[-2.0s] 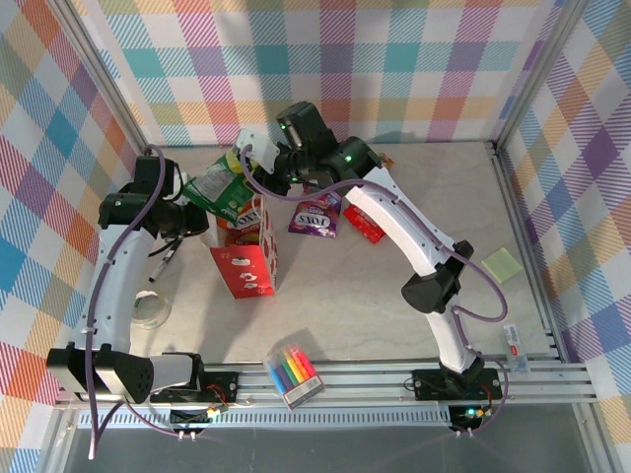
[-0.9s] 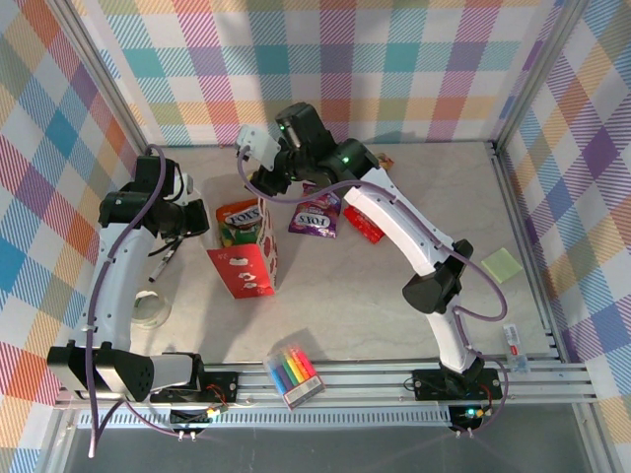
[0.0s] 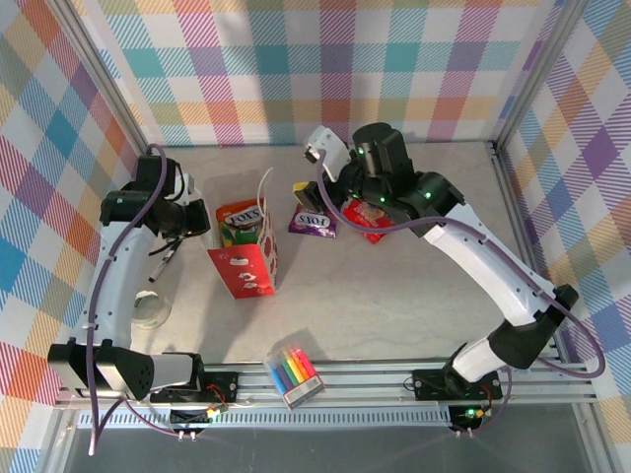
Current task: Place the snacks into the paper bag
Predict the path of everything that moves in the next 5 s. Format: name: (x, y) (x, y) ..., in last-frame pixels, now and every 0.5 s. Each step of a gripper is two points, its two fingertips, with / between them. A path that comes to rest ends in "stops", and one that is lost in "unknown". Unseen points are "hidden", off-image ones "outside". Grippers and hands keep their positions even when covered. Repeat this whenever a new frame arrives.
robot's left gripper: (201, 226)/(204, 226) (201, 224)/(204, 223) (198, 221)/(205, 219) (199, 219)/(206, 216) (208, 211)/(209, 211) (211, 201)/(212, 201) (202, 203)/(212, 201) (198, 207)/(209, 204) stops
robot's right gripper: (298, 185)/(319, 158) (344, 208)/(369, 194) (323, 217)/(346, 214) (319, 213)/(343, 213) (325, 215)/(349, 216) (324, 219)/(347, 223) (318, 220)/(341, 226) (316, 217)/(339, 223) (315, 221)/(339, 227) (312, 217)/(333, 224) (320, 219)/(324, 220)

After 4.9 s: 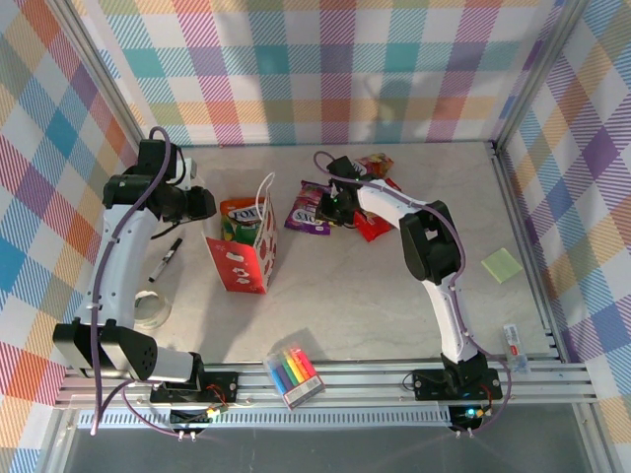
purple candy packet: (312, 208) (318, 211) (316, 184) (314, 157) (308, 131) (279, 118) (235, 149) (241, 164) (245, 189) (247, 199) (246, 206)
robot's right gripper: (319, 220)/(325, 222) (327, 219)/(328, 220) (327, 200)/(328, 200) (335, 172)/(336, 172) (317, 146)/(318, 146) (281, 126)/(283, 126) (242, 164)/(243, 163) (246, 175)/(247, 175) (251, 193)/(252, 192) (253, 203)/(254, 202) (247, 208)/(254, 203)

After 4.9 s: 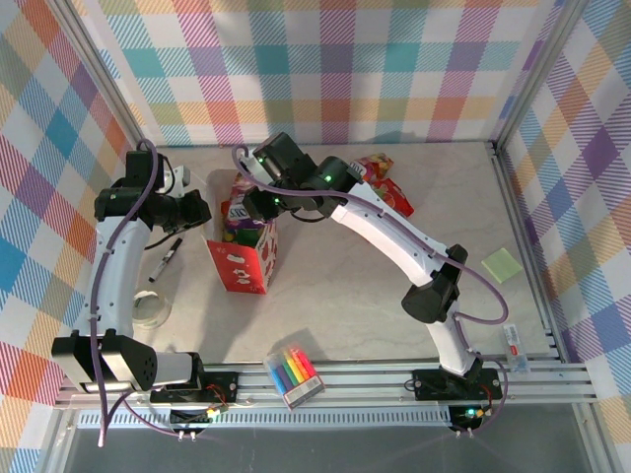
purple candy packet: (247, 201) (241, 227) (240, 233) stops
robot's right gripper: (249, 207)/(255, 203) (247, 208)/(254, 203) (278, 196)/(288, 189) (329, 199)/(348, 189) (377, 192)/(399, 187) (391, 194)/(416, 196) (389, 189)/(412, 196) (373, 161)/(399, 170) (373, 163)/(399, 174) (368, 165)/(391, 178) (369, 167)/(384, 177)

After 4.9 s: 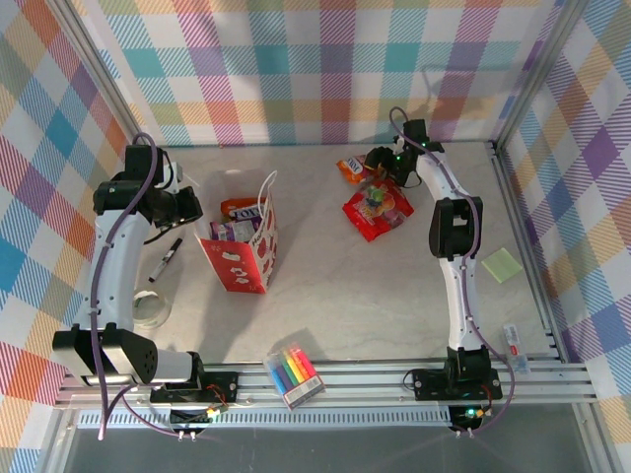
orange candy packet: (363, 168) (368, 168) (374, 168) (367, 163) (359, 156) (348, 146) (327, 137) (282, 139) (241, 165) (227, 181) (231, 184)
robot's right gripper: (368, 166)/(385, 178) (376, 170)/(381, 173) (382, 168)/(383, 168) (378, 156)/(379, 156) (368, 158)/(368, 158) (363, 148)/(364, 148) (338, 139)/(339, 139) (302, 142)/(303, 141) (260, 170)/(260, 169) (240, 183)/(241, 182) (243, 188)/(244, 187)

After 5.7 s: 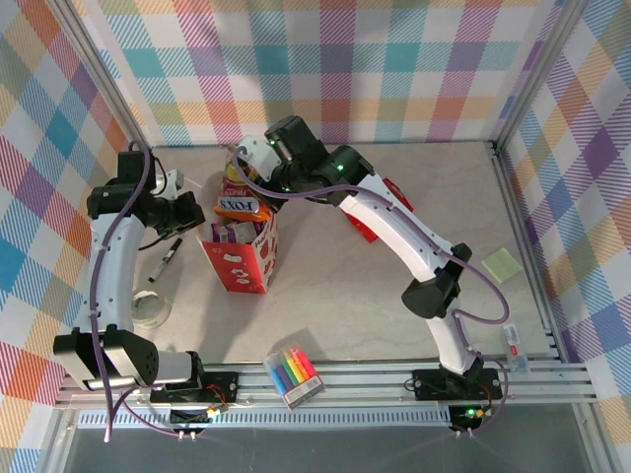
orange candy packet: (245, 187) (238, 194) (238, 214) (244, 222) stops
robot's right gripper: (254, 188)/(254, 187) (246, 195)/(246, 195) (244, 202)/(250, 193) (246, 200)/(266, 178) (294, 192)/(324, 159) (365, 203)/(402, 188) (390, 210)/(423, 216) (396, 214)/(422, 232) (391, 215)/(413, 235) (384, 211)/(404, 231) (379, 208)/(397, 229)

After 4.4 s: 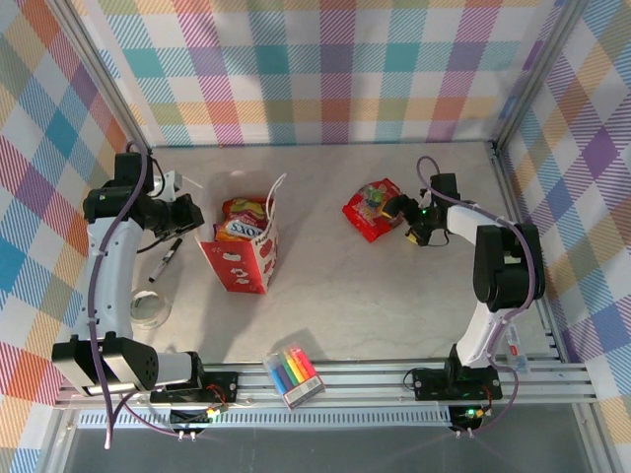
red snack packet: (378, 209) (378, 209) (378, 209) (374, 207) (371, 205) (372, 202) (374, 199) (370, 183) (348, 152) (315, 138) (280, 140)
robot's right gripper: (385, 213)/(405, 233) (380, 209)/(398, 229) (377, 207)/(394, 228) (369, 208)/(389, 225) (378, 212)/(383, 216) (384, 217)/(387, 219) (385, 215)/(387, 215) (377, 188)/(379, 188) (363, 164)/(365, 163) (323, 138)/(324, 137) (259, 135)/(261, 135)

